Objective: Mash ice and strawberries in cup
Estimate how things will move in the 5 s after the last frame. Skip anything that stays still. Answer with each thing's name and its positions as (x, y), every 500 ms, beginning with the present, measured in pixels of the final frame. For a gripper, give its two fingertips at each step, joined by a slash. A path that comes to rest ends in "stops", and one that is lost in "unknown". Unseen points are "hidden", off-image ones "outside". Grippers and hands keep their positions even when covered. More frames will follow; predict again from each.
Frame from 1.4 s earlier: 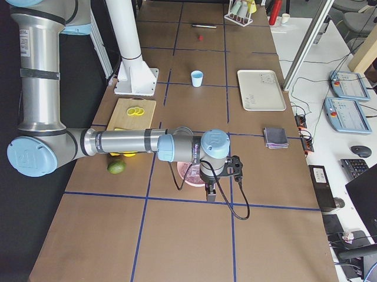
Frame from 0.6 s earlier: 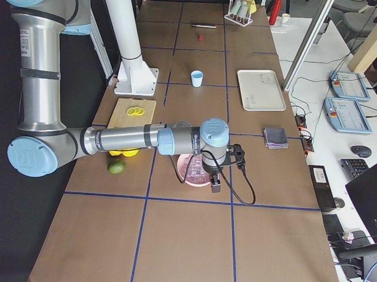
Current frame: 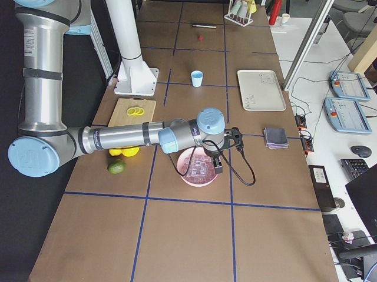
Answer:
clear ice cube: (199, 164) (199, 164) (199, 164) (199, 164) (199, 164) (199, 164) (199, 164) (199, 164) (203, 152) (208, 138) (211, 107)
robot's right gripper: (213, 150)/(217, 169) (210, 143)/(213, 160) (203, 148)/(206, 161) (197, 152)/(200, 163) (197, 156)/(199, 165) (197, 158)/(199, 167) (196, 160)/(198, 168) (196, 161)/(197, 168) (197, 160)/(198, 163) (204, 139)/(205, 142) (213, 105)/(214, 108)

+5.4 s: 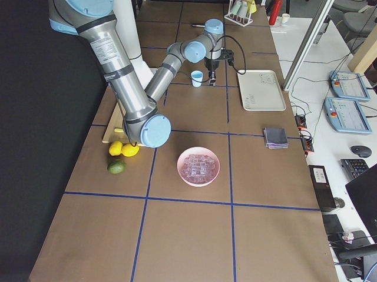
clear ice cube: (213, 82) (207, 79) (202, 75) (197, 71) hidden hidden hidden hidden hidden hidden hidden
robot's right gripper: (211, 83)/(211, 85) (206, 67)/(206, 69) (201, 67)/(200, 69) (197, 71)/(197, 73) (197, 68)/(197, 74) (205, 69)/(205, 78) (210, 91)/(214, 102) (203, 119)/(209, 132) (195, 146)/(201, 160) (195, 161)/(200, 173) (193, 167)/(198, 179)

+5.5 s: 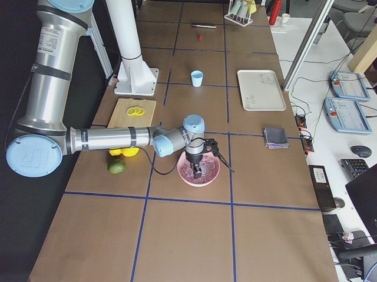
clear ice cube: (195, 172) (195, 171) (195, 171) (195, 170) (206, 143) (213, 109) (211, 82) (204, 69) (197, 72) hidden hidden
robot's right gripper: (193, 168)/(196, 178) (192, 168)/(196, 177) (192, 169)/(193, 173) (191, 168)/(193, 172) (201, 143)/(202, 147) (212, 107)/(213, 111) (210, 78)/(210, 81) (204, 68)/(204, 70) (197, 71)/(197, 73) (196, 71)/(196, 75) (199, 67)/(199, 75)

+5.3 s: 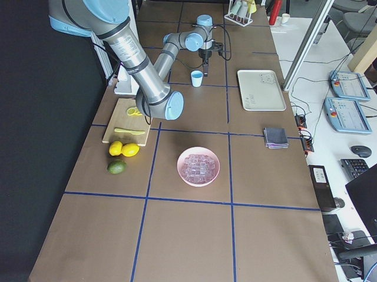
clear ice cube: (204, 172) (204, 172) (204, 172) (204, 172) (204, 172) (204, 172) (204, 172) (207, 155) (211, 129) (214, 104) (205, 85)
robot's right gripper: (206, 68)/(206, 77) (215, 88)/(219, 98) (213, 119)/(219, 131) (203, 147)/(209, 159) (199, 162)/(204, 175) (200, 165)/(204, 177) (200, 169)/(202, 176) (201, 167)/(202, 171) (210, 136)/(211, 139) (212, 99)/(212, 102) (204, 78)/(204, 80)

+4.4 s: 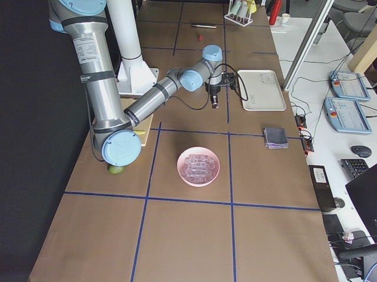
clear ice cube: (215, 106) (206, 88) (198, 71) (195, 71) hidden hidden hidden hidden hidden hidden hidden
robot's left gripper: outside outside outside outside outside outside outside outside outside outside (210, 9)/(208, 14)
robot's right gripper: (213, 103)/(214, 106) (205, 80)/(205, 83) (199, 71)/(199, 73) (196, 70)/(195, 72) (196, 69)/(195, 74) (201, 65)/(201, 74) (219, 82)/(222, 92) (226, 118)/(234, 131) (211, 157)/(220, 175) (191, 176)/(196, 197) (190, 176)/(195, 197)

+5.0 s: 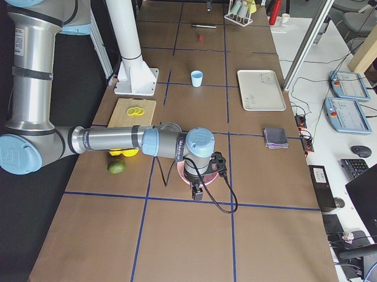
red strawberry: (200, 38) (200, 38) (200, 38) (200, 38) (200, 38) (201, 38) (204, 40) (209, 42) (213, 44) (209, 53) (205, 62)
robot's left gripper: (210, 9)/(209, 13) (206, 21)/(205, 26) (202, 30)/(201, 36) (200, 33)/(199, 39) (201, 36)/(200, 40) (201, 38)/(201, 40) (201, 38)/(201, 40) (205, 39)/(204, 41) (213, 44)/(213, 47) (208, 56)/(209, 59) (201, 69)/(202, 72)

